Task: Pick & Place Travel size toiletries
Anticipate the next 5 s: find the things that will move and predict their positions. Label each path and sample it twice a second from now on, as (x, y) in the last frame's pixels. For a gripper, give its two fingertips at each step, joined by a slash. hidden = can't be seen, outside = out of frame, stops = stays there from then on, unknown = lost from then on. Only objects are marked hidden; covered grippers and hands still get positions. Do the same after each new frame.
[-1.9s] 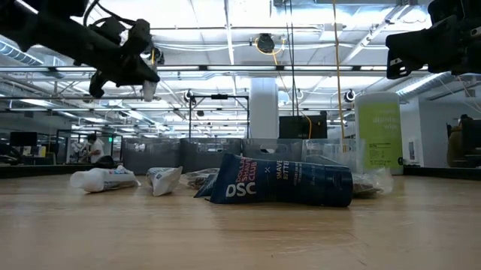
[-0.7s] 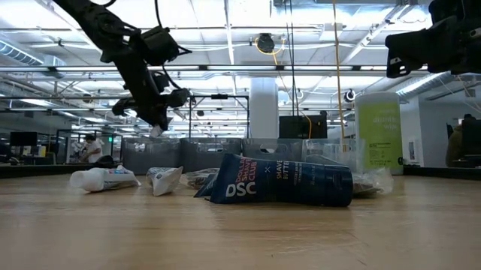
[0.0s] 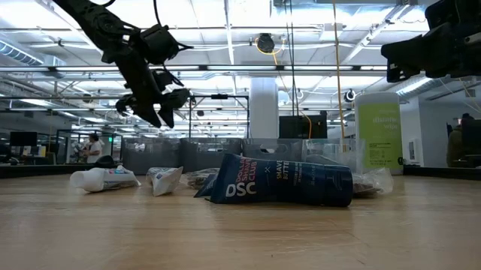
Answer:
white toothpaste tube with large cap: (104, 179) (104, 179) (104, 179) (104, 179) (87, 179) (59, 177) (52, 177) (51, 176) (54, 175) (57, 175) (94, 142)
robot's left gripper: (162, 128)/(173, 127) (180, 112)/(188, 106) (154, 109)/(161, 91) (111, 163)/(131, 151) (84, 195)/(108, 190) (41, 191)/(61, 196) (45, 191)/(61, 196) (61, 193)/(64, 194) (68, 193)/(72, 194) (72, 193)/(75, 194) (74, 192)/(77, 193)

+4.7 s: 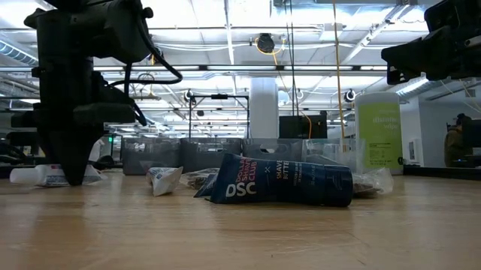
white toothpaste tube with large cap: (57, 175) (119, 120) (181, 64) (182, 61) (168, 72) (157, 86) (161, 112) (164, 135) (161, 151) (158, 164) (158, 164)
robot's left gripper: (72, 193)/(75, 194) (100, 177)/(101, 177) (200, 74)/(200, 73) (228, 67)/(228, 67) (192, 73)/(192, 72) (160, 88)/(161, 88) (164, 123)/(164, 123) (162, 133)/(168, 132) (187, 110)/(194, 101) (193, 85)/(190, 67) (195, 140)/(183, 136)
robot's right gripper: (382, 56)/(382, 56) (382, 56)/(382, 56) (382, 61)/(382, 61) (382, 63)/(381, 63) (379, 68)/(379, 68) (377, 62)/(377, 62) stops

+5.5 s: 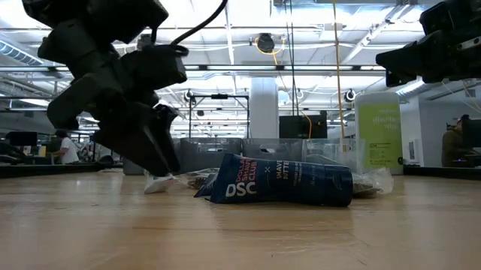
white toothpaste tube with red end: (159, 181) (115, 177) (107, 176) (107, 176) (107, 176) (107, 175) (141, 97) (155, 73) (156, 87) (156, 100) (157, 130)
robot's left gripper: (168, 178)/(155, 183) (125, 165)/(130, 163) (123, 154)/(117, 152) (124, 169)/(115, 171) (110, 189)/(103, 195) (108, 192)/(105, 194) (155, 116)/(154, 116) (160, 54)/(160, 54) (154, 87)/(155, 87) (154, 98)/(155, 98) (158, 142)/(160, 141)

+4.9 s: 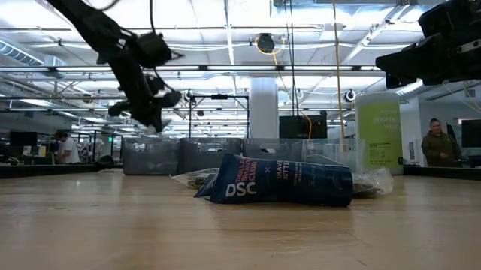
white toothpaste tube with red end: (158, 125) (155, 147) (154, 160) stops
brown bottle in clear wrap: (349, 184) (349, 184) (349, 184) (349, 184) (349, 184) (349, 184) (349, 184) (346, 183) (344, 182) (337, 179) (323, 176)
robot's left gripper: (159, 133)/(161, 133) (159, 151)/(161, 151) (159, 151)/(170, 150) (172, 106)/(181, 99) (160, 63)/(161, 50) (134, 46)/(123, 28) (113, 56)/(102, 42) (110, 68)/(100, 54) stops
robot's right gripper: (377, 64)/(377, 64) (377, 64)/(377, 64) (377, 64)/(377, 64) (377, 66)/(377, 67) (378, 70)/(377, 70) (376, 71)/(375, 71) (369, 60)/(364, 65) (321, 91)/(313, 98) (289, 147)/(279, 142) (292, 181)/(283, 169) (288, 174)/(287, 172)

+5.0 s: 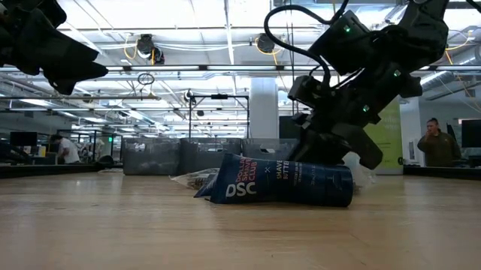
brown bottle in clear wrap: (323, 176) (298, 126) (274, 75) (288, 55) (297, 43) (299, 41) (301, 45) (290, 49) (235, 64) (209, 85) (207, 99)
robot's left gripper: (110, 68)/(100, 54) (114, 61)/(105, 47) (135, 50)/(126, 37) (205, 45)/(207, 36) (238, 48)/(240, 40) (276, 57)/(281, 49) (294, 50)/(301, 43) (287, 47)/(288, 46) (236, 62)/(236, 62) (210, 84)/(211, 84) (205, 99)/(207, 99)
robot's right gripper: (288, 174)/(287, 172) (281, 112)/(281, 112) (297, 60)/(297, 60) (312, 44)/(312, 44) (319, 33)/(319, 33) (319, 32)/(319, 32) (320, 36)/(320, 36) (319, 40)/(316, 42) (337, 42)/(329, 49) (351, 45)/(342, 51) (345, 55)/(338, 61)

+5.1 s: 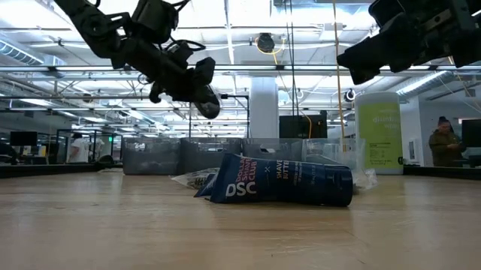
clear plastic toiletry packet: (209, 180) (209, 180) (209, 180) (209, 180) (209, 180) (209, 180) (209, 180) (209, 180) (211, 180) (215, 176) (222, 162)
robot's left gripper: (207, 100)/(209, 100) (204, 103)/(212, 99) (202, 104)/(217, 97) (229, 98)/(236, 84) (237, 63)/(238, 43) (250, 134)/(250, 134) (241, 172)/(242, 179) (244, 171)/(246, 175) (244, 172)/(246, 173) (251, 168)/(251, 168) (255, 149)/(255, 149)

